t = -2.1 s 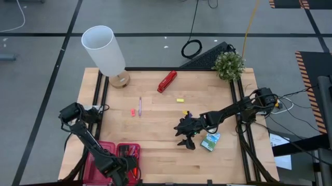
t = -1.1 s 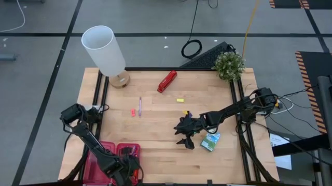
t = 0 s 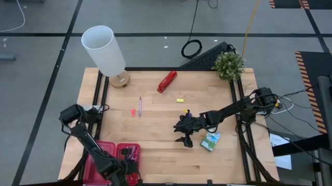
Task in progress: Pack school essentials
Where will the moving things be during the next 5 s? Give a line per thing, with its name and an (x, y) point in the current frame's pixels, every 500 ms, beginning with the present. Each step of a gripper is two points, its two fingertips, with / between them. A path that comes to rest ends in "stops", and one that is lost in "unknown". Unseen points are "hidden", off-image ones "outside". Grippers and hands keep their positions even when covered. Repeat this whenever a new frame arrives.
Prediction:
robot's left gripper: (134, 166)/(134, 167) (133, 169)/(133, 169) (135, 169)/(134, 169) (132, 169)/(132, 169) (139, 165)/(139, 165) (144, 160)/(144, 161) (149, 152)/(149, 153) (160, 141)/(160, 142) (165, 135)/(165, 136) (164, 137)/(164, 138) (170, 136)/(170, 138)
robot's right gripper: (175, 141)/(174, 132) (179, 135)/(179, 126) (179, 135)/(179, 125) (179, 134)/(179, 125) (184, 128)/(184, 119) (188, 120)/(187, 113) (190, 117)/(188, 110) (188, 118)/(186, 112) (188, 119)/(187, 115) (187, 118)/(186, 115) (186, 123)/(185, 121)

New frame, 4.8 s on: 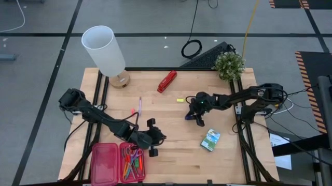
purple eraser: (188, 118) (186, 128) (184, 134) (184, 134) (184, 137) (175, 147) hidden hidden hidden hidden hidden
robot's left gripper: (166, 137)/(166, 137) (177, 129)/(177, 137) (183, 131)/(182, 137) (184, 133)/(184, 136) (184, 135)/(183, 137) (175, 145)/(175, 146) (152, 159)/(152, 160) (138, 165)/(137, 166) (136, 168)/(136, 169) (138, 162)/(138, 166) (135, 151)/(135, 158)
robot's right gripper: (186, 119)/(186, 117) (185, 130)/(184, 128) (183, 136)/(182, 133) (183, 135)/(181, 133) (182, 134)/(179, 129) (184, 136)/(181, 129) (185, 137)/(182, 128) (186, 137)/(182, 128) (185, 137)/(181, 128) (184, 134)/(181, 125) (181, 130)/(179, 121)

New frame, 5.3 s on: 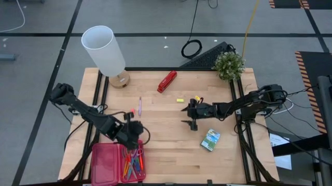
yellow eraser: (180, 100) (180, 100) (180, 100) (180, 100) (180, 100) (180, 102) (181, 107) (179, 120) (177, 127) (176, 129) (176, 131)
robot's left gripper: (141, 128)/(142, 133) (147, 115)/(148, 119) (154, 116)/(156, 120) (158, 116)/(159, 120) (160, 115)/(161, 119) (160, 115)/(160, 120) (160, 116)/(160, 120) (164, 121)/(164, 127) (173, 124)/(172, 132) (177, 127)/(177, 131) (177, 131)/(177, 132)
robot's right gripper: (180, 121)/(180, 112) (181, 105)/(183, 98) (179, 102)/(180, 95) (179, 105)/(180, 98) (180, 104)/(180, 100) (179, 103)/(180, 100) (178, 107)/(178, 105) (178, 121)/(178, 119) (176, 132)/(175, 129) stops

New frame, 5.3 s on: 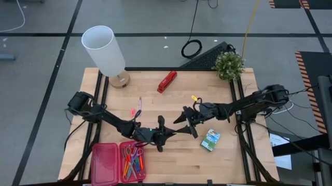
yellow eraser: (175, 132) (170, 138) (158, 156) hidden hidden hidden hidden (126, 165) stops
robot's left gripper: (177, 132)/(176, 133) (169, 136)/(169, 138) (158, 155)/(158, 156) (144, 167)/(144, 168) (131, 168)/(130, 170) (127, 171)/(127, 172) (128, 168)/(127, 171) (133, 158)/(133, 162) (135, 117)/(136, 120) (132, 109)/(138, 111) (127, 112)/(135, 112)
robot's right gripper: (175, 131)/(173, 124) (183, 132)/(180, 123) (186, 136)/(183, 126) stops

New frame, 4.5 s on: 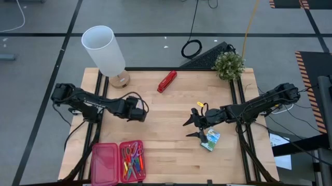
pink eraser: hidden hidden hidden hidden hidden hidden hidden hidden (137, 164) (137, 170) (137, 173)
robot's left gripper: (132, 109)/(138, 111) (127, 112)/(135, 112) (129, 111)/(136, 111) (130, 111)/(135, 112) (132, 112)/(135, 113) (133, 115)/(135, 115) (138, 124)/(140, 126) (138, 146)/(139, 149) (138, 160)/(136, 163) (138, 171)/(136, 174) (138, 171)/(136, 174)

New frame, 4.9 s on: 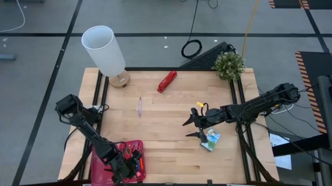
lilac pen: (140, 106) (140, 106) (140, 106) (140, 106) (140, 106) (140, 106) hidden hidden hidden hidden (136, 120)
robot's left gripper: (137, 172)/(135, 175) (141, 165)/(136, 172) (150, 132)/(151, 137) (149, 114)/(151, 118) (140, 104)/(143, 105) (137, 104)/(142, 106) (135, 103)/(141, 105) (139, 105)/(142, 106) (140, 105)/(141, 105) (142, 107)/(143, 108) (140, 122)/(141, 122)

